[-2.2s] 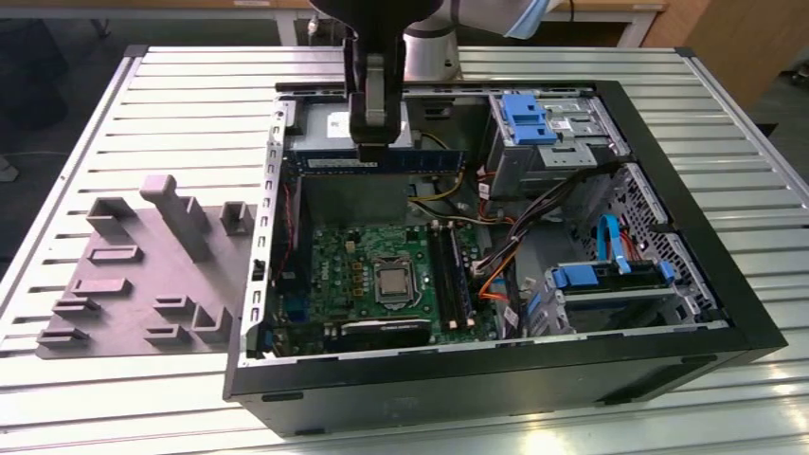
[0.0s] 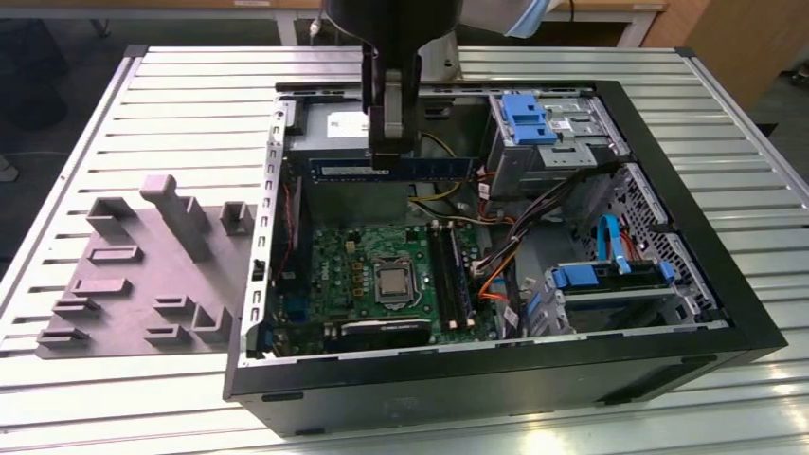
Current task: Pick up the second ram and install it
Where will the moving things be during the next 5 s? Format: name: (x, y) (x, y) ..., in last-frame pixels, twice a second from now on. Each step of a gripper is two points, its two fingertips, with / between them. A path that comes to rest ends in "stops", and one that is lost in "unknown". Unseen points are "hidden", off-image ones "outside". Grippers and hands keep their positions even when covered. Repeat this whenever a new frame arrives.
blue RAM stick: (393, 169) (395, 172) (397, 175) (399, 178) (403, 183) (405, 185) (407, 188) (408, 190) stops
gripper: (384, 167)/(384, 169) (386, 169)/(386, 171) (388, 172)/(388, 173) (390, 176)/(390, 177) (394, 180)/(394, 181) (397, 184)/(397, 185) (400, 186)/(400, 188) (402, 188)/(402, 189) stops

